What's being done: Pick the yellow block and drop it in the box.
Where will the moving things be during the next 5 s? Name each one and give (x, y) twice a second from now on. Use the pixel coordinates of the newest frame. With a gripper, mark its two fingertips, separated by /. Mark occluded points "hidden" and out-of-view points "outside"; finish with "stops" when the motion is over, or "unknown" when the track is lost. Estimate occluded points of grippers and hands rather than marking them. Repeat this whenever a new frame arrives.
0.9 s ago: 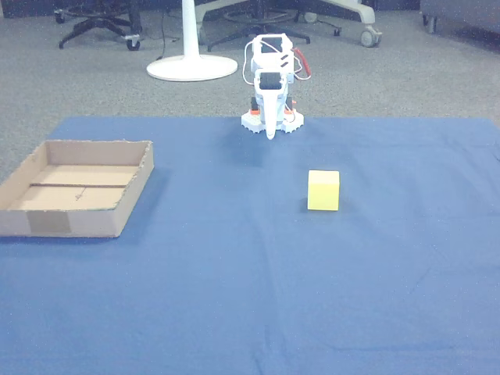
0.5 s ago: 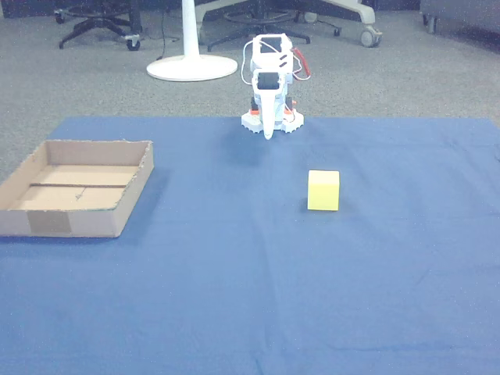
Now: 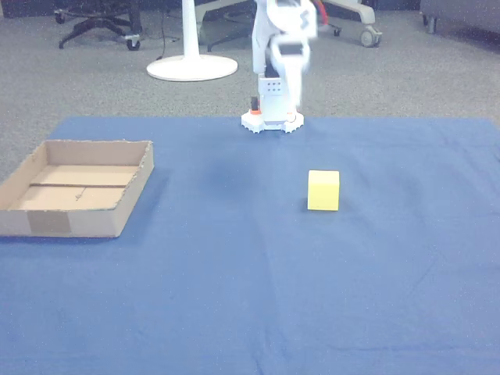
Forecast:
yellow block: (323, 191) (323, 191) (314, 162) (235, 62) (96, 86) (86, 126) (77, 167) (73, 183) stops
white robot gripper: (297, 107)/(293, 114) (335, 186)/(325, 181) (312, 168)/(310, 164) (231, 59)/(237, 74) (96, 74)/(123, 85) (172, 102)/(187, 107) (247, 129)/(252, 129) (276, 139)/(276, 137) (273, 139)/(273, 136) stops

